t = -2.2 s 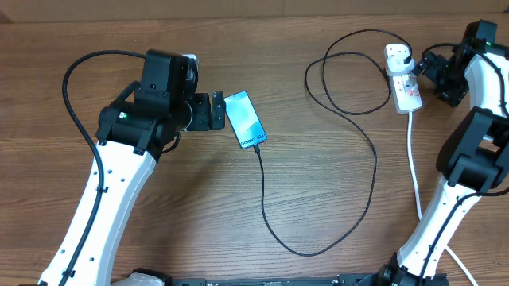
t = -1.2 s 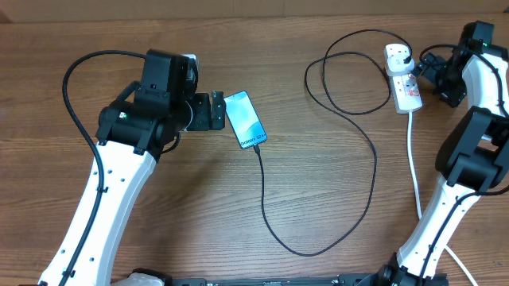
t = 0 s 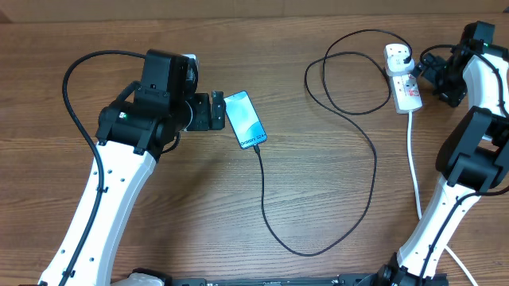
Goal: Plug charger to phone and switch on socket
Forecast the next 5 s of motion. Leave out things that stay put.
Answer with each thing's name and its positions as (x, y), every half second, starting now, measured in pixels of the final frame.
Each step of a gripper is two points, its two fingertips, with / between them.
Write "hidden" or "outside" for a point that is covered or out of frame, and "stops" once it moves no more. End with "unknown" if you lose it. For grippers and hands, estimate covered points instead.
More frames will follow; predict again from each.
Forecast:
robot's right gripper: (413, 77)/(441, 97) (406, 80)/(432, 100) (419, 85)/(446, 108) (448, 74)/(481, 106) (418, 104)/(463, 127) (385, 170)/(427, 188) (371, 174)/(409, 191) (363, 182)/(400, 199) (361, 191)/(399, 191) (351, 190)/(392, 171) (346, 183)/(387, 161)

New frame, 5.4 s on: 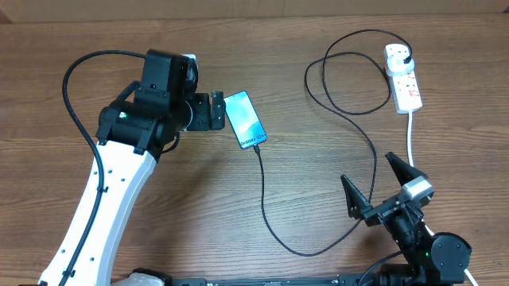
robot's right gripper: (345, 175)/(387, 154) (352, 170)/(399, 147) (355, 167)/(403, 147) (358, 163)/(405, 147) (360, 160)/(404, 152) (361, 162)/(404, 156) (359, 163)/(403, 156) (363, 161)/(406, 157) stops

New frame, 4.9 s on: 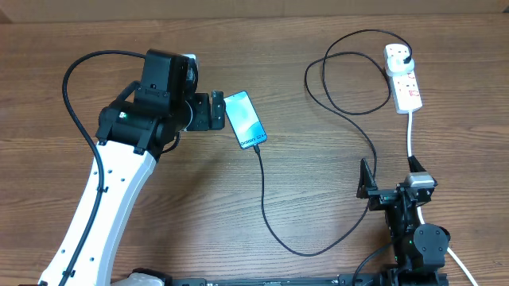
robot's left gripper: (178, 108)/(221, 107) (177, 108)/(220, 108) (170, 122)/(214, 123) (170, 144)/(212, 145) (161, 162)/(202, 161) (168, 164)/(206, 166) (166, 165)/(205, 169) (153, 168)/(193, 173) (147, 161)/(189, 167) (134, 166)/(175, 164) (131, 169)/(174, 167)

